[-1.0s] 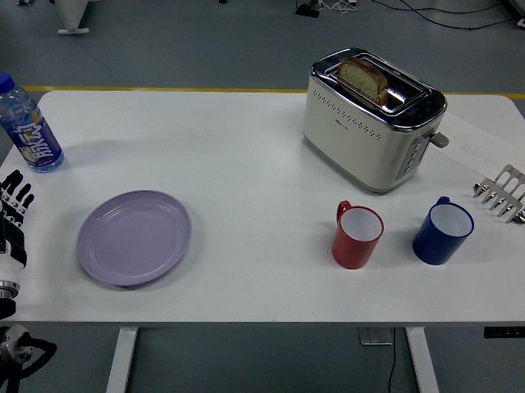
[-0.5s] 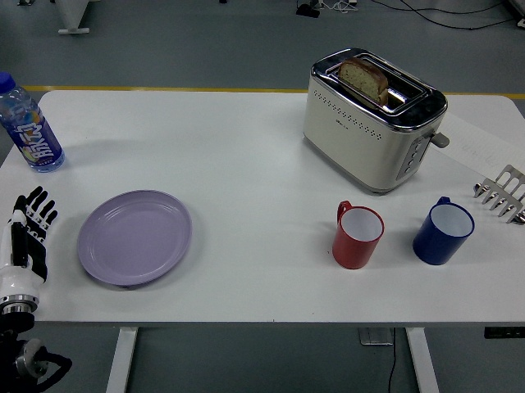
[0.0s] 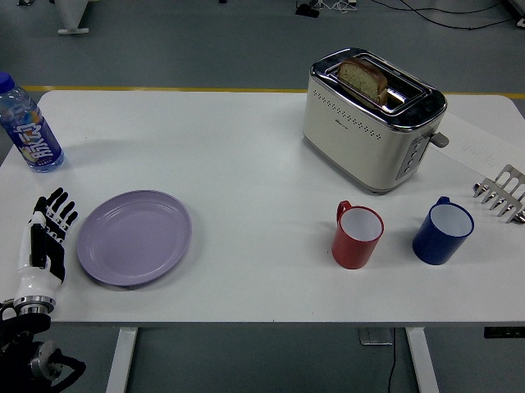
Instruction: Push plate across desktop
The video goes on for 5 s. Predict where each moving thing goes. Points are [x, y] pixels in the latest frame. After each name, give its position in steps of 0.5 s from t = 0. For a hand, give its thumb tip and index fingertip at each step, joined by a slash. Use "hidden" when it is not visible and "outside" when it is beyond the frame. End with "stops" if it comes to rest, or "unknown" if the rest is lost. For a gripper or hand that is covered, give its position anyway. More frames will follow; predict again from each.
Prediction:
purple plate: [135, 238] [135, 238] [149, 235] [166, 235] [180, 237] [198, 244] [210, 251] [220, 253] [231, 256] [240, 258] [247, 261]
black and white robot hand: [42, 198]/[61, 189] [59, 195]/[77, 186] [71, 192]/[90, 182] [88, 191]/[107, 181] [105, 190]/[124, 180] [127, 196]/[146, 187] [140, 200]/[160, 191] [151, 198]/[170, 188] [163, 197]/[183, 188] [172, 196]/[193, 187] [180, 197]/[201, 188]

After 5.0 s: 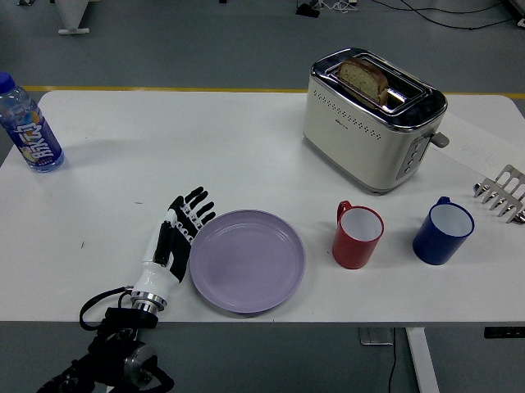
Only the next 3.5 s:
black and white robot hand: [180, 197]/[201, 188] [161, 190]/[181, 180] [104, 173]/[126, 163] [36, 168]/[63, 163] [4, 163]/[22, 156] [0, 160]/[6, 153] [0, 157]/[3, 150] [0, 158]/[0, 150]

